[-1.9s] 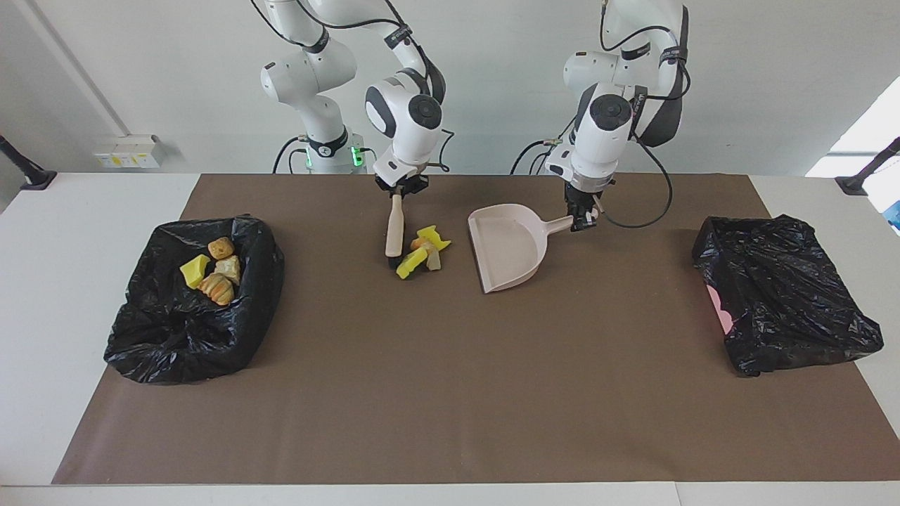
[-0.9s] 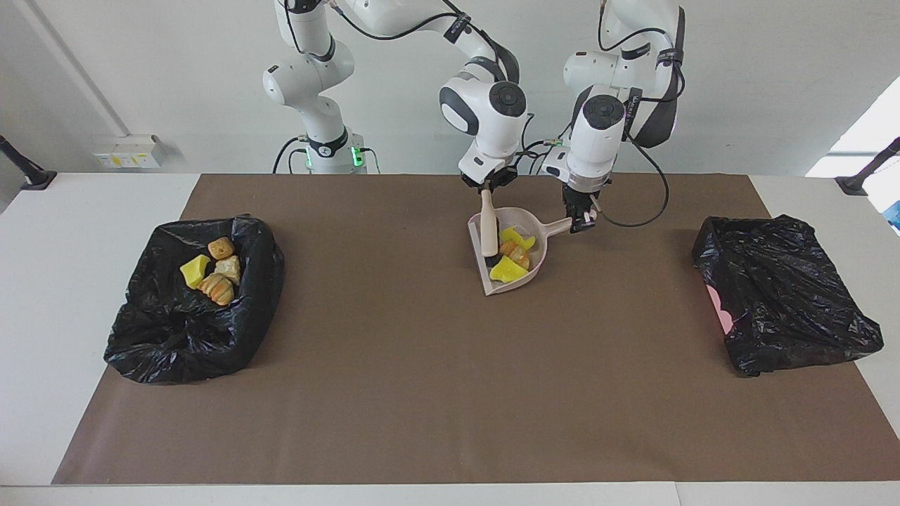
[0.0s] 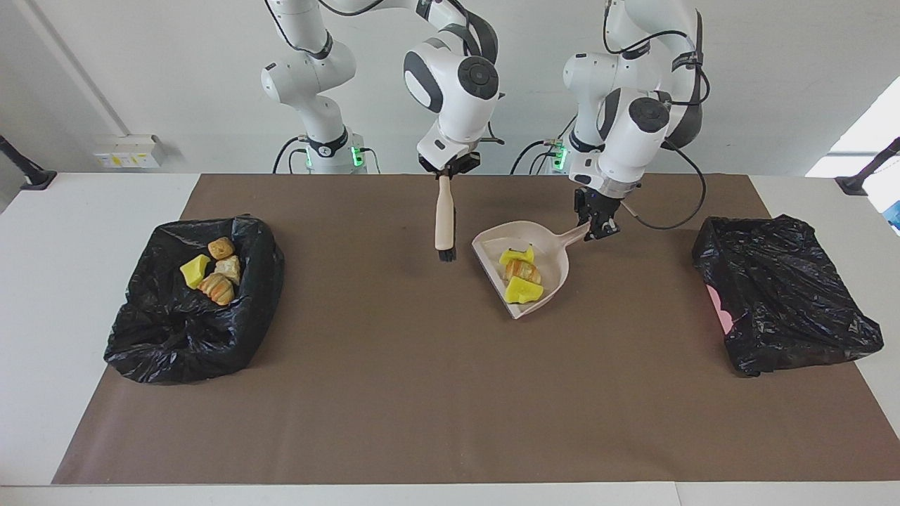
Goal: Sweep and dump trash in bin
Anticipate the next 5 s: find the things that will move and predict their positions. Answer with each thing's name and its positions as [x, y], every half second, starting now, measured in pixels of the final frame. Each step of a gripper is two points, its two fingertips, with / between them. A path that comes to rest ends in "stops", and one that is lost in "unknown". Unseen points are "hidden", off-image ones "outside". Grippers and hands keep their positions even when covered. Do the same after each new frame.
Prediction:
beige hand brush: [444, 216] [466, 217] [485, 217] stops
pale pink dustpan: [525, 263] [591, 269] [681, 271] [771, 262] [817, 243] [817, 234] [822, 231] [836, 233] [838, 247] [829, 264] [755, 290]
yellow-green sponge scrap: [517, 256] [581, 261] [669, 262] [754, 255] [796, 238] [775, 228] [765, 227] [756, 235] stops
yellow sponge chunk: [523, 291] [600, 299] [701, 303] [796, 293] [841, 273] [815, 276] [790, 280] stops
small croissant: [522, 271] [592, 278] [685, 281] [773, 273] [818, 255] [801, 254] [774, 262] stops
robot's left gripper: [582, 231]/[588, 240] [640, 224]/[650, 232] [716, 211]/[729, 218] [792, 195]/[807, 201] [842, 170]/[858, 174] [860, 161]/[877, 167] [871, 166]/[887, 173] outside outside [898, 188]/outside [793, 217]/[811, 224]
robot's right gripper: [438, 177]/[449, 177] [457, 180]/[467, 181] [477, 186]/[486, 187] [478, 188]/[487, 189] [475, 187]/[484, 189] [474, 187]/[485, 189] [468, 183]/[500, 188] [464, 179]/[500, 181] [402, 180]/[445, 174] [337, 190]/[383, 181] [266, 198]/[317, 193]

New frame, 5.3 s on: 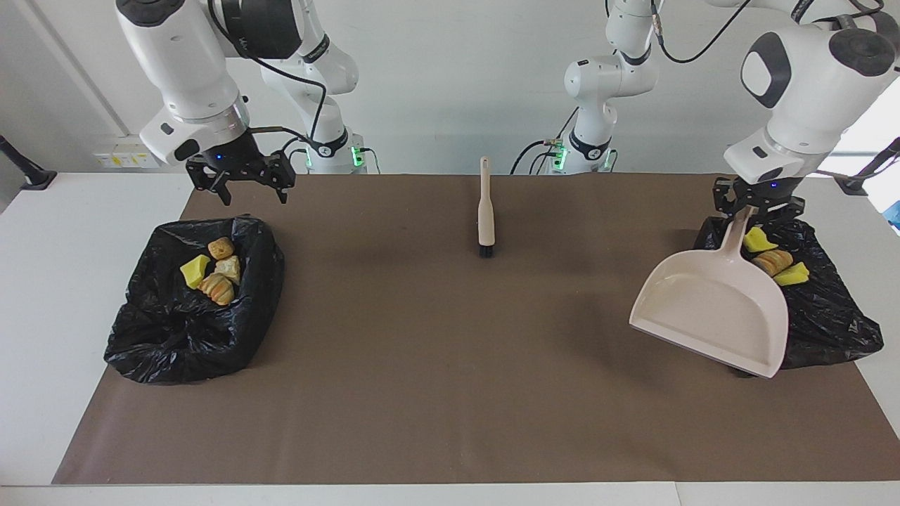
pale pink dustpan: [713, 305] [586, 315] [504, 327] [493, 339] [485, 342] stops
robot's left gripper: [726, 226]/[743, 231] [595, 239]/[610, 243] [507, 258]/[521, 260] [491, 275]/[504, 277] [477, 277]/[490, 279] [473, 281]/[496, 281] [509, 281]/[549, 278] [595, 260]/[638, 260] [656, 234]/[701, 237] [679, 193]/[730, 196] [687, 167]/[740, 169]
robot's right gripper: [230, 201]/[281, 200] [187, 201]/[238, 204] [179, 192]/[231, 195] [182, 168]/[234, 173] [187, 163]/[237, 168] [189, 162]/[239, 166] [191, 162]/[241, 167] [185, 169]/[236, 174] stops

